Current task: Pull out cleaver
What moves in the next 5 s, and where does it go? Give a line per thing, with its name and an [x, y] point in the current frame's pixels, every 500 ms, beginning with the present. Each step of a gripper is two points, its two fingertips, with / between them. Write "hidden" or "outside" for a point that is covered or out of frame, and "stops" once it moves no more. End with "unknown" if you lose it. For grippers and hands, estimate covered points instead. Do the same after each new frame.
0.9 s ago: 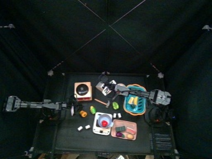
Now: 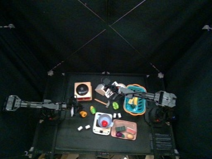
toy cleaver: [104, 87] [107, 88] [109, 91] [111, 94] [111, 97] [112, 99] [114, 101] stops
robot's left gripper: [85, 107]/[85, 111] [85, 107]/[85, 112] [85, 107]/[85, 112] [86, 107]/[85, 112] [88, 110]/[87, 116] [95, 115]/[94, 120] [100, 112]/[99, 117] [102, 110]/[102, 117] [104, 110]/[103, 117] [104, 112]/[104, 117] [104, 113]/[104, 115]
robot's right gripper: [104, 90]/[106, 88] [107, 90]/[109, 88] [111, 92]/[113, 89] [113, 96]/[115, 93] [116, 99]/[117, 96] [117, 102]/[118, 99] [118, 102]/[119, 100] stops

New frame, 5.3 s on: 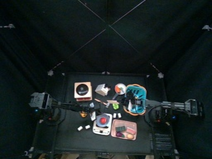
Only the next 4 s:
red toy tomato: [103, 120] [102, 118] [102, 118] [100, 120] [99, 120] [99, 122] [102, 124] [104, 125] [104, 125]
robot's left gripper: [103, 113]/[103, 116] [102, 114]/[103, 116] [103, 114]/[103, 117] [104, 115]/[104, 118] [104, 115]/[104, 118] [105, 116]/[104, 119] [107, 113]/[104, 120] [101, 112]/[99, 119] [98, 111]/[96, 119]

